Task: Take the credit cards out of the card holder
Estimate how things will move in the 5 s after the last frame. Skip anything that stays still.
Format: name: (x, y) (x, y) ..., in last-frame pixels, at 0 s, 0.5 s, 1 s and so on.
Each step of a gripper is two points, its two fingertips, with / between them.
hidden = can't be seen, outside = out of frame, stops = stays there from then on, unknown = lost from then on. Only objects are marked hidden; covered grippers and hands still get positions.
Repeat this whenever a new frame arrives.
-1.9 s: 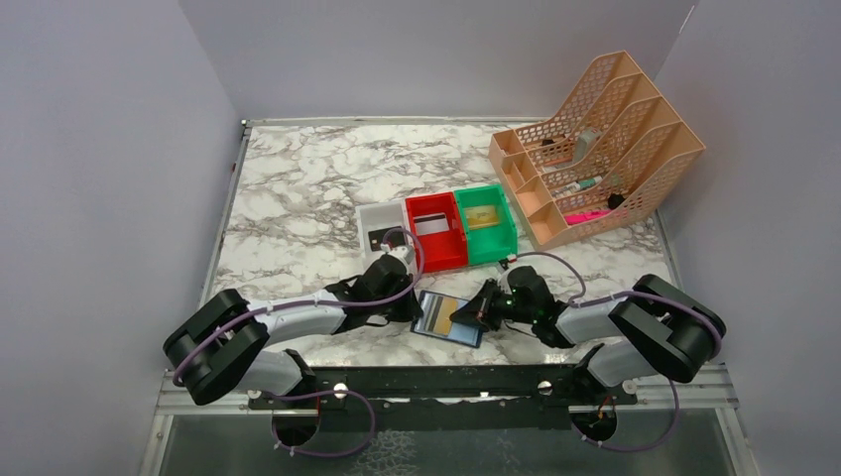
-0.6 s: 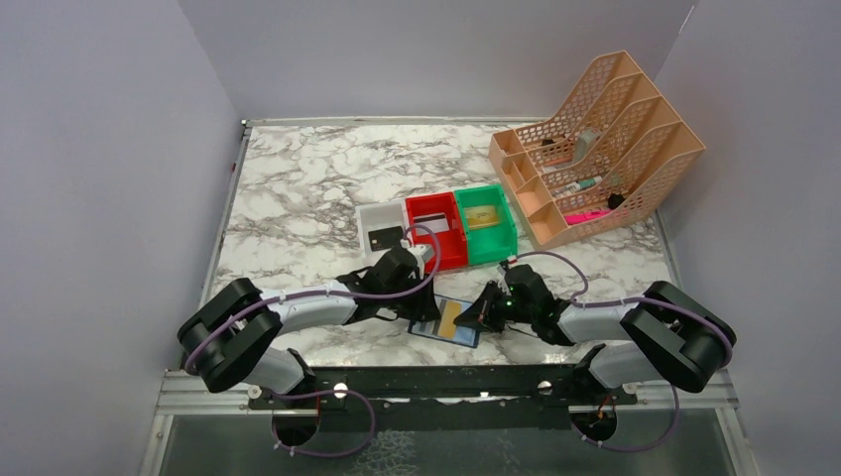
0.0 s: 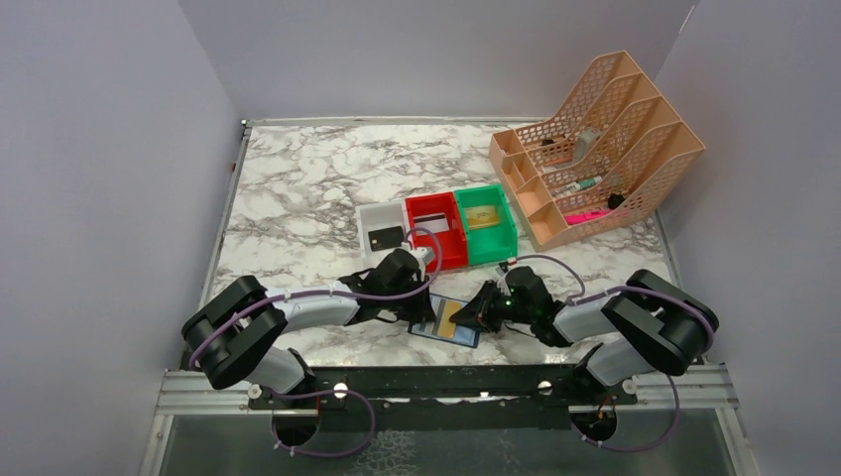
gold credit card: (448, 318) (454, 316) (459, 313) (461, 304) (468, 282) (489, 246) hidden hidden hidden hidden hidden
robot's left gripper: (435, 319)/(436, 319) (435, 320)/(435, 320) (435, 320)/(435, 320) (426, 311)/(433, 312) (397, 283)/(421, 287) (337, 251)/(377, 252) (308, 249)/(347, 246) stops
robot's right gripper: (452, 319)/(454, 321) (459, 317)/(459, 317) (464, 315)/(464, 315) (465, 305)/(465, 305) (473, 283)/(473, 283) (493, 250)/(493, 250) (486, 222)/(486, 222) (489, 209)/(489, 209) (483, 212)/(484, 211) stops

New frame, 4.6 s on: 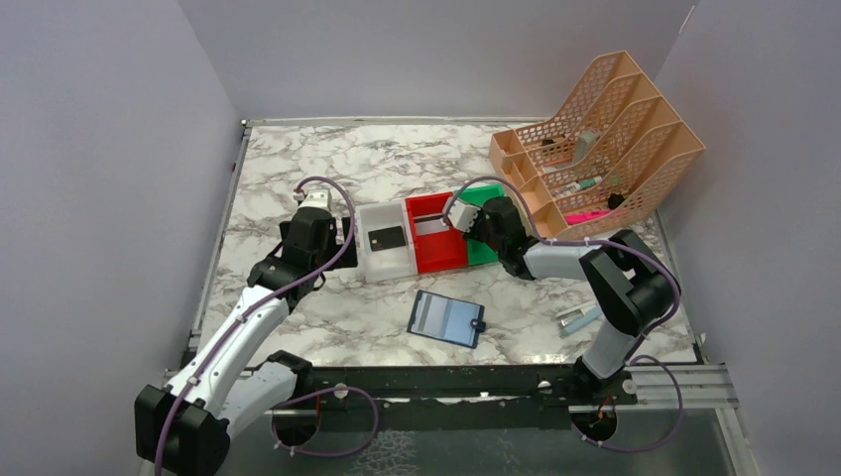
robot's right gripper: (480, 216)/(483, 210) (483, 218)/(488, 209) (487, 216)/(494, 206) (478, 217)/(479, 217) (482, 234)/(483, 234) (488, 223)/(489, 223) (487, 222)/(496, 221) (436, 288)/(455, 284) (411, 309)/(442, 304) (419, 311)/(442, 309) (420, 315)/(441, 311)

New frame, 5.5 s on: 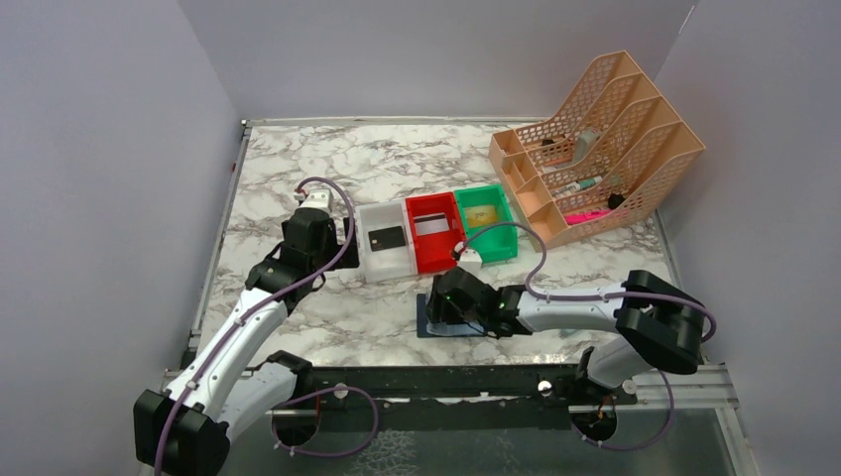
robot's left gripper: (315, 249)/(353, 248) (353, 257)/(384, 256) (394, 272)/(419, 278) (424, 284)/(446, 289) (431, 293)/(451, 294) (436, 288)/(456, 289) (446, 293)/(455, 295) (452, 298)/(454, 299) (462, 304)/(470, 306) (462, 309)/(479, 315) (451, 305)/(470, 311)
robot's right gripper: (426, 310)/(444, 310) (428, 309)/(445, 311) (431, 308)/(446, 312) (438, 310)/(451, 314) (438, 310)/(452, 314) (439, 310)/(452, 314) (438, 310)/(452, 315) (440, 311)/(460, 316) (469, 307)/(490, 312) (483, 303)/(495, 307) (473, 307)/(481, 309)

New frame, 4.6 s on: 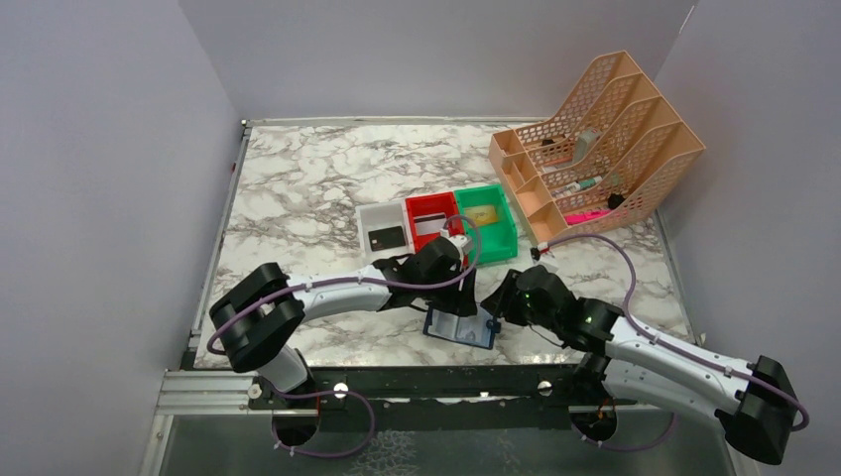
robot's left gripper: (458, 306)/(477, 312) (451, 307)/(469, 312) (455, 307)/(471, 312) (455, 309)/(470, 313) (451, 322)/(458, 322) stops
robot's right gripper: (483, 302)/(495, 306) (472, 311)/(480, 313) (475, 318)/(484, 321) (474, 319)/(483, 322) stops

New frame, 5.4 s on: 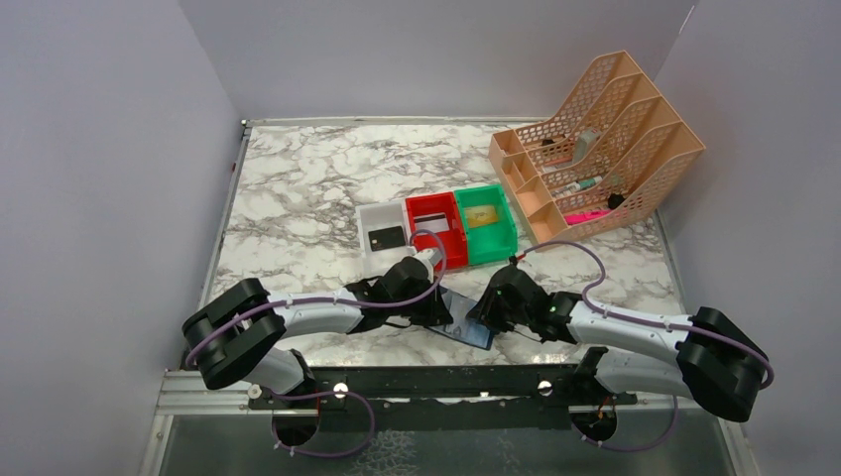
silver credit card: (460, 316) (459, 314) (458, 312) (455, 309) (453, 306) (452, 304) (449, 293) (431, 263) (436, 267) (439, 267) (442, 249)
robot's left gripper: (452, 318)/(452, 318) (455, 316)/(455, 316) (456, 319)/(460, 319) (456, 317)/(456, 317) (450, 312)/(450, 312) (447, 313)/(447, 313) (449, 297)/(449, 297) (428, 273)/(428, 273) (433, 278)/(433, 278) (432, 279)/(435, 280) (392, 266)/(421, 265)
robot's right gripper: (470, 314)/(478, 318) (464, 311)/(477, 314) (461, 314)/(469, 317) (466, 312)/(474, 316) (470, 310)/(480, 314) (451, 312)/(460, 313) (464, 293)/(473, 294) (457, 272)/(465, 272) (438, 274)/(443, 274) (444, 275)/(444, 275) (453, 257)/(453, 257)

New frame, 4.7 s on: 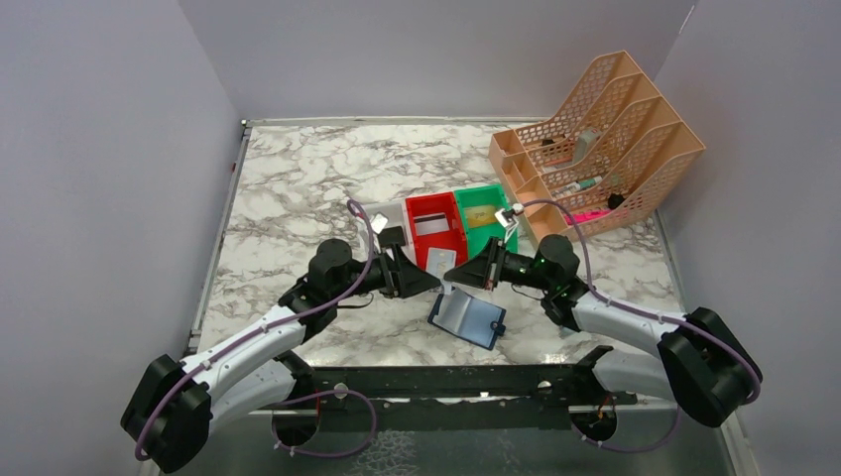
silver credit card: (440, 267) (442, 236) (444, 213) hidden hidden hidden hidden (434, 226) stops
robot's left gripper: (425, 279)/(439, 280) (368, 260)/(403, 259) (325, 255)/(365, 252) (319, 255)/(359, 251) stops
robot's right gripper: (446, 275)/(446, 275) (455, 240)/(455, 240) (445, 222)/(445, 222) (439, 224)/(439, 224) (439, 218)/(439, 218) (435, 223)/(437, 218) (435, 227)/(438, 219) (449, 223)/(462, 215) (430, 238)/(434, 237) (434, 240)/(438, 239) (436, 232)/(439, 231)

